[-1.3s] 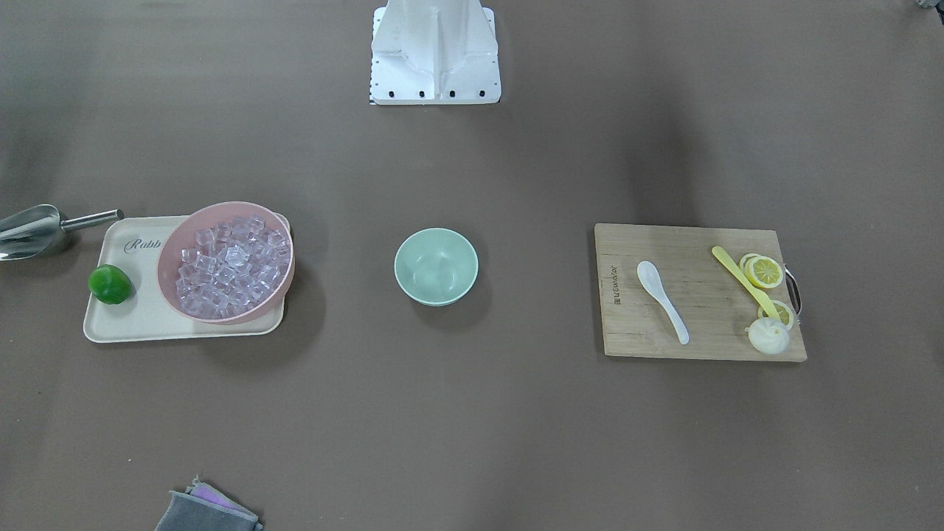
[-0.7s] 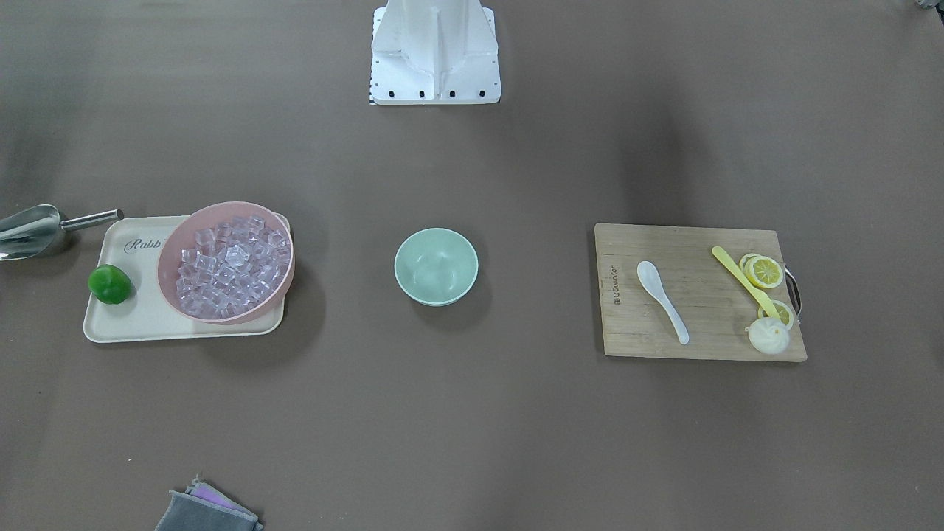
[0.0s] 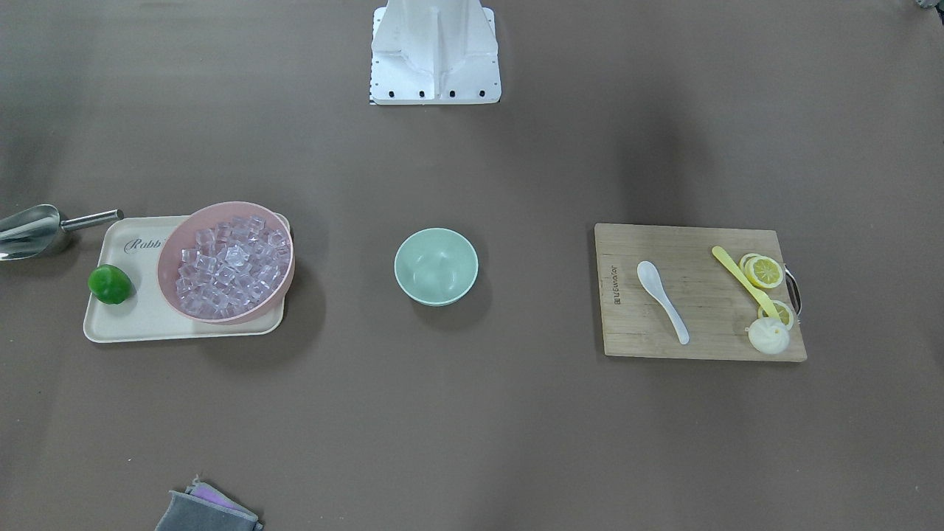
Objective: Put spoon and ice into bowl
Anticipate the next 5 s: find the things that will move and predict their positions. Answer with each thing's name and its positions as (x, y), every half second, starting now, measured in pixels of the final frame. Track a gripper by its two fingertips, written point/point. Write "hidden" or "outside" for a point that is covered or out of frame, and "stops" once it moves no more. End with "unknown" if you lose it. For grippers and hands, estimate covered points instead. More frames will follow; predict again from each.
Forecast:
white spoon: (661, 299) (661, 299) (661, 299) (661, 299) (661, 299) (663, 299) (638, 298) (579, 296) (511, 285) (459, 273) (452, 278)
robot's left gripper: outside outside (907, 203)/(866, 196) (777, 251)/(734, 255) (706, 285)/(667, 293) (680, 291)/(647, 298) (657, 295)/(652, 296) (605, 300)/(600, 300) (497, 278)/(491, 278) (450, 263)/(443, 262) (480, 269)/(431, 264)
robot's right gripper: outside outside outside outside (72, 199)/(10, 222) (142, 215)/(81, 237) (163, 219)/(102, 239) (174, 222)/(113, 242) (206, 220)/(148, 241) (234, 219)/(178, 241) (251, 231)/(201, 252)

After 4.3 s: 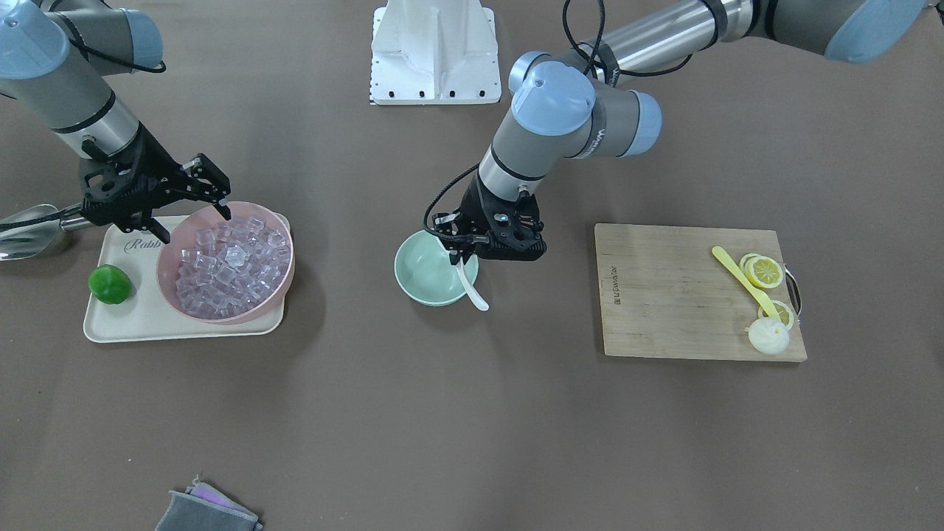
white spoon: (462, 271) (455, 276) (448, 281) stops
clear ice cube: (236, 255) (236, 255) (236, 255) (236, 255) (239, 255) (279, 251) (396, 242) (438, 254) stops
robot's left gripper: (458, 263)/(452, 263) (461, 266)/(428, 263) (532, 274)/(480, 268) (582, 277)/(531, 270) (629, 283)/(578, 273) (755, 282)/(706, 266) (826, 264)/(778, 247) (845, 260)/(797, 243) (902, 263)/(850, 246) outside/(937, 218) outside/(939, 190)
robot's right gripper: (228, 219)/(171, 241) (242, 226)/(190, 246) (258, 238)/(212, 256) (257, 246)/(215, 263) (246, 254)/(230, 260) (279, 251)/(266, 256) (412, 239)/(399, 243) (434, 224)/(404, 231) (261, 207)/(195, 222) (48, 218)/outside outside

